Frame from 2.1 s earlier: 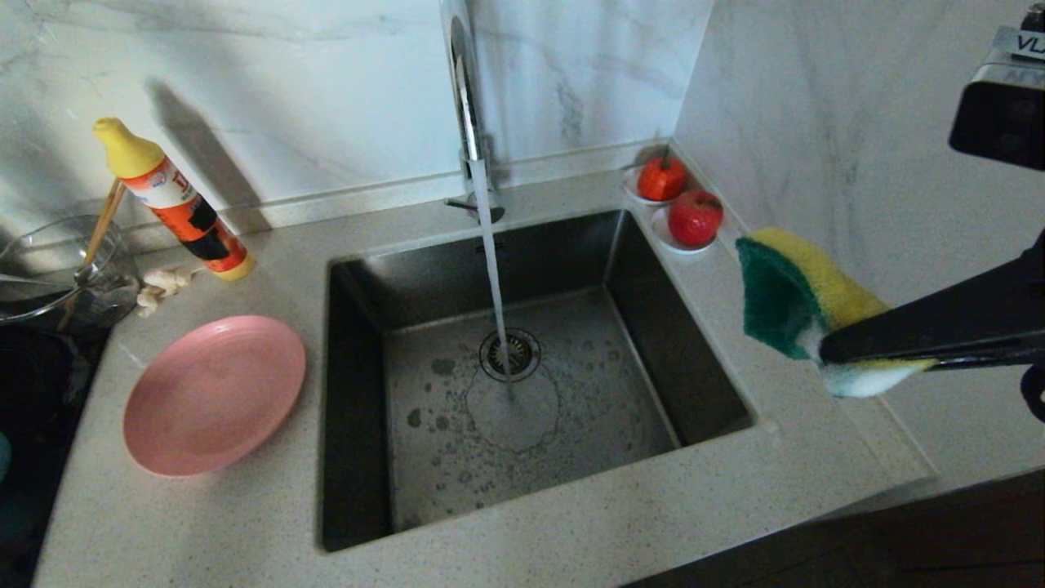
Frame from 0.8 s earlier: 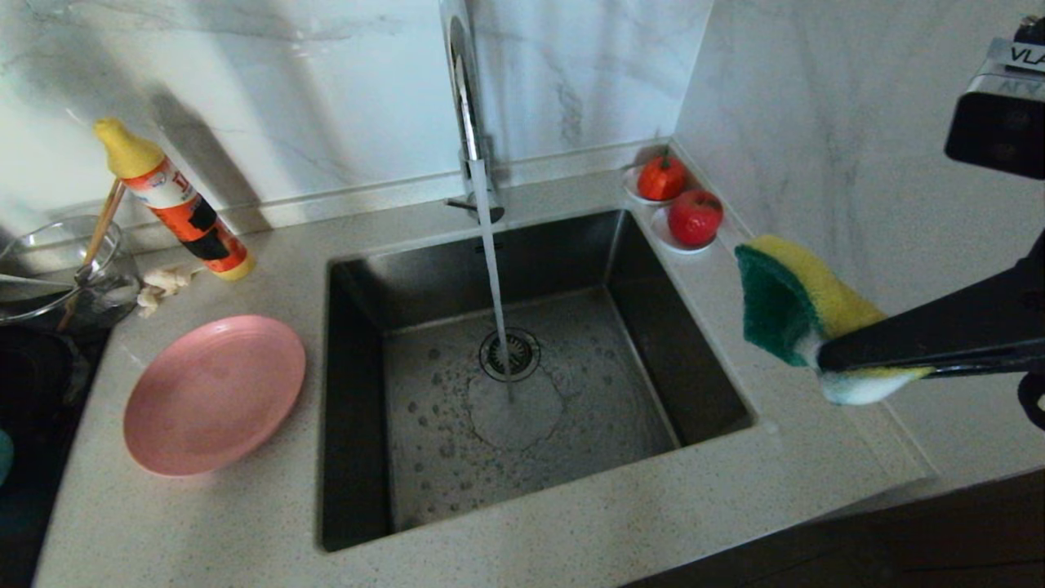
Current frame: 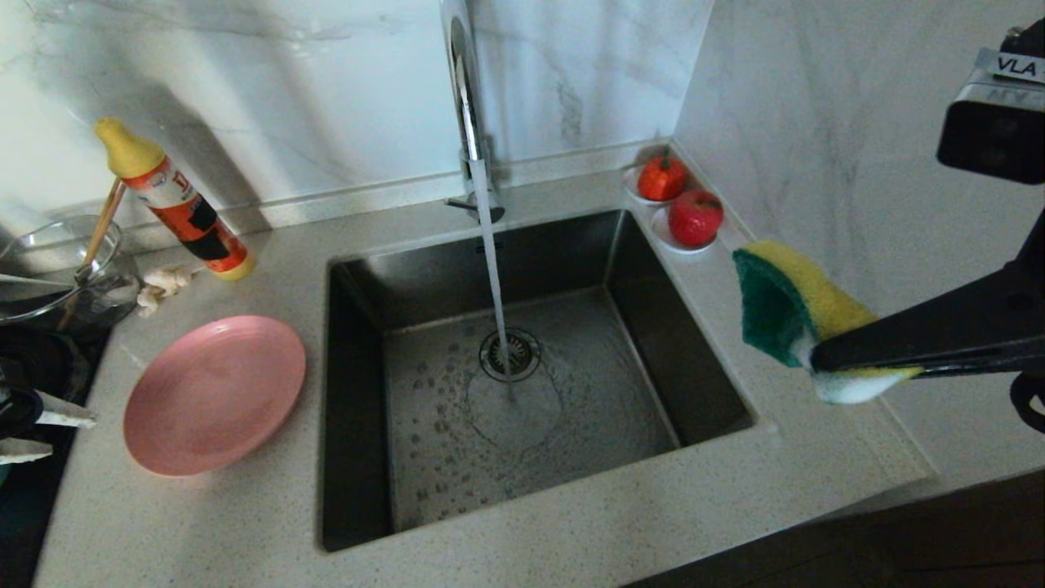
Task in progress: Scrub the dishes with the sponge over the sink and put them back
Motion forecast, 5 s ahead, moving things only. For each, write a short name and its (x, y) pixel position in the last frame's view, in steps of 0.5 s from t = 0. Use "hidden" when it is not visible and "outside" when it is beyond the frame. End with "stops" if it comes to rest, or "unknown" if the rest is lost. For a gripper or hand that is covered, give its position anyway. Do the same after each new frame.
pink plate: (214, 395) (214, 395) (214, 395) (214, 395) (214, 394) (213, 391) (212, 388) (214, 372) (217, 346) (220, 320) (276, 282)
robot's left gripper: (41, 415) (73, 424) (82, 407) (103, 410) (118, 414) (125, 417) (126, 416) (124, 413) (122, 391) (110, 336) (167, 295)
robot's right gripper: (878, 302) (869, 307) (868, 311) (872, 314) (872, 313) (869, 315) (871, 315) (881, 311) (870, 313) (862, 318) (876, 319)

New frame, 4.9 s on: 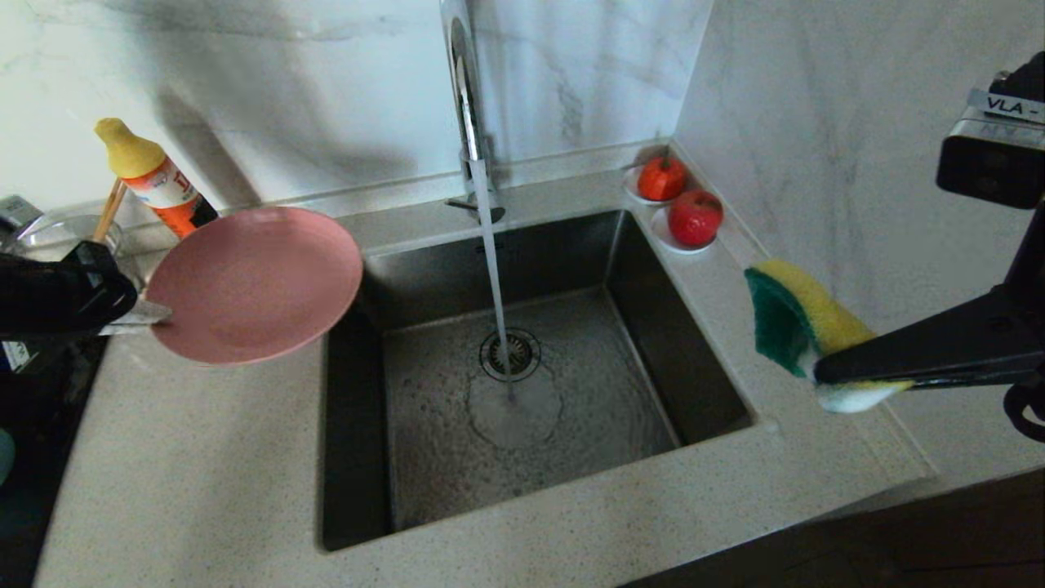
pink plate: (253, 284) (339, 278) (400, 276) (430, 296) (461, 316) (477, 330) (438, 323) (393, 255) (356, 183) (303, 108) (291, 129)
yellow and green sponge: (818, 335) (830, 337) (836, 340) (837, 346) (838, 351) (839, 357) (838, 363) (834, 376) (827, 378) (821, 385) (825, 399)
robot's left gripper: (142, 302) (235, 292) (307, 287) (356, 291) (391, 305) (406, 326) (362, 306) (297, 227) (253, 145) (168, 72) (137, 73)
robot's right gripper: (872, 319) (886, 321) (896, 324) (893, 336) (898, 343) (898, 343) (895, 349) (888, 365) (880, 366) (870, 371) (864, 377)

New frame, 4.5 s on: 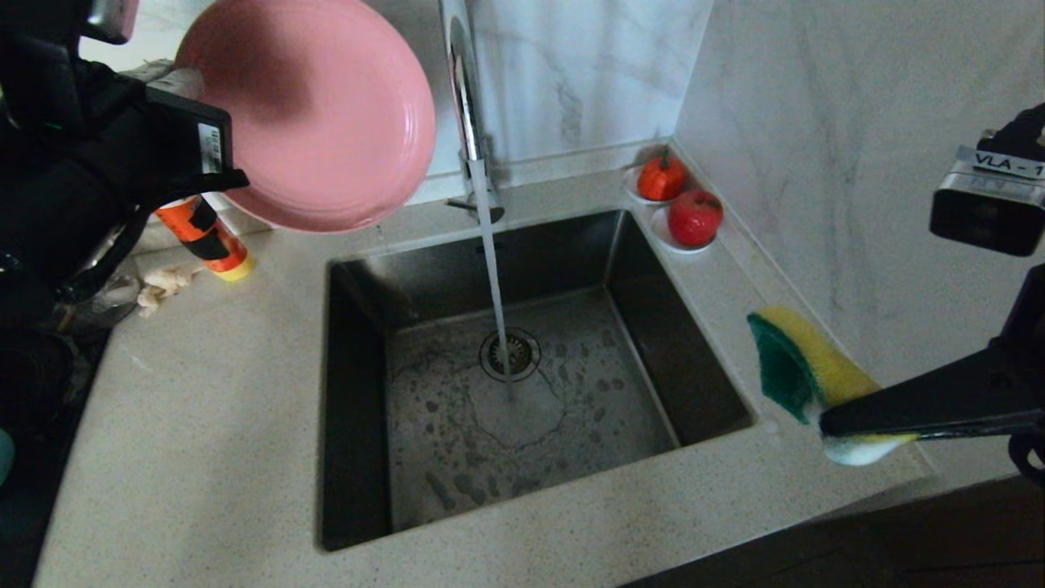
pink plate: (304, 106) (292, 128) (281, 150) (290, 180) (340, 218) (417, 241) (473, 251) (502, 261) (499, 278) (494, 315) (494, 309)
yellow and green sponge: (821, 384) (825, 398) (828, 412) (858, 433) (819, 424) (631, 436) (496, 459) (436, 472) (453, 445) (474, 414) (449, 436)
robot's left gripper: (172, 74) (138, 71) (97, 103) (74, 129) (127, 186) (227, 180) (301, 215) (333, 203) (332, 215) (341, 243) (358, 248)
robot's right gripper: (871, 371) (864, 375) (877, 400) (999, 419) outside (800, 466) (520, 458) (453, 471) (473, 431) (490, 396) (455, 432)

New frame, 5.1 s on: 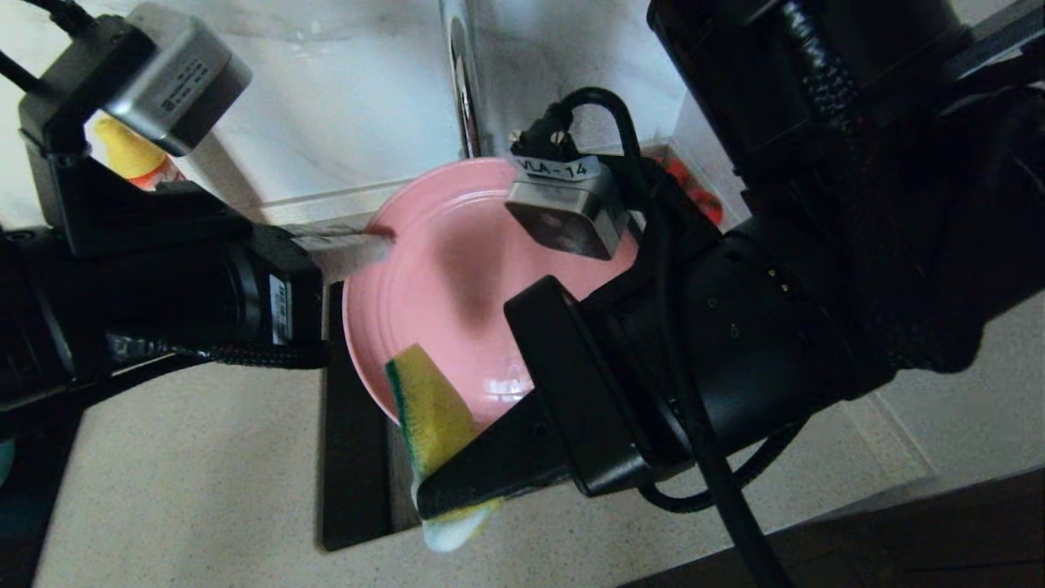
pink plate: (495, 304) (490, 307) (486, 309) (480, 311) (458, 294) (474, 279) (486, 284) (445, 368) (428, 407) (428, 412) (423, 415)
yellow and green sponge: (439, 446) (435, 441) (430, 436) (427, 428) (447, 386) (470, 356) (488, 341) (514, 329) (518, 329) (494, 342) (472, 355)
robot's left gripper: (356, 238) (329, 214) (354, 247) (332, 242) (312, 238) (322, 260) (329, 278) (332, 278) (331, 271) (325, 279) (316, 280)
robot's right gripper: (448, 442) (432, 441) (412, 436) (424, 420) (460, 365) (494, 319) (513, 301) (530, 303) (531, 306) (496, 327) (447, 348)

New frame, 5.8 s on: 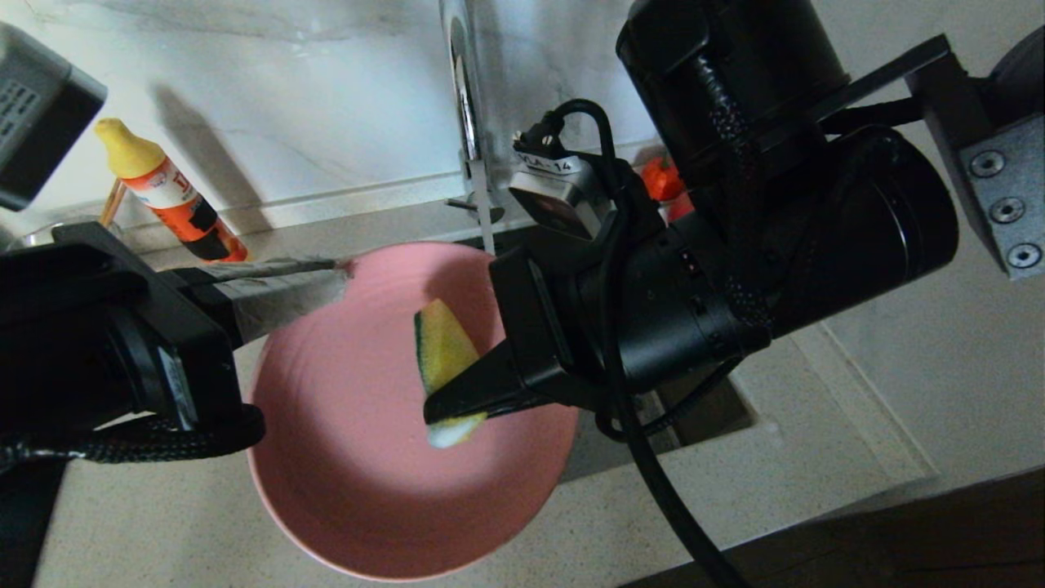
pink plate: (415, 410) (416, 407) (419, 410) (422, 410) (421, 399) (417, 389) (416, 394) (418, 408) (419, 421) (437, 447) (446, 433)
yellow and green sponge: (447, 372) (483, 378) (449, 431) (429, 472) (434, 491) (466, 464) (497, 418) (521, 379) (544, 340) (594, 309) (666, 285)
robot's left gripper: (305, 278) (301, 271) (311, 276) (311, 274) (304, 258) (298, 253) (297, 255) (301, 265) (311, 292) (332, 324) (358, 373)
robot's right gripper: (446, 360) (494, 363) (454, 427) (419, 473) (426, 489) (465, 461) (510, 386) (535, 333) (550, 309) (599, 282) (772, 229)

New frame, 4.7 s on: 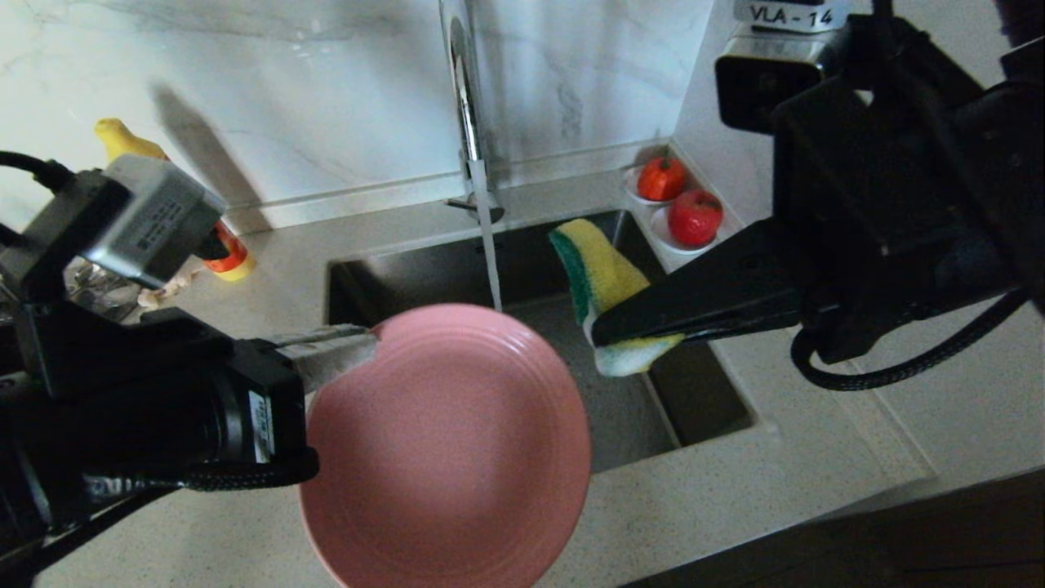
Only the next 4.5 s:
pink plate: (444, 456) (448, 422) (454, 387) (475, 344) (482, 337) (475, 342) (418, 331) (350, 317) (318, 317) (306, 323)
yellow and green sponge: (612, 299) (693, 279) (763, 267) (763, 303) (764, 321) (764, 330) (756, 341) (746, 352) (741, 361) (739, 369)
robot's left gripper: (343, 340) (357, 374) (359, 321) (392, 288) (409, 284) (408, 288) (345, 265) (261, 226) (217, 227) (197, 234)
robot's right gripper: (643, 270) (820, 214) (839, 238) (832, 280) (829, 304) (829, 314) (811, 319) (800, 332) (790, 342) (782, 352)

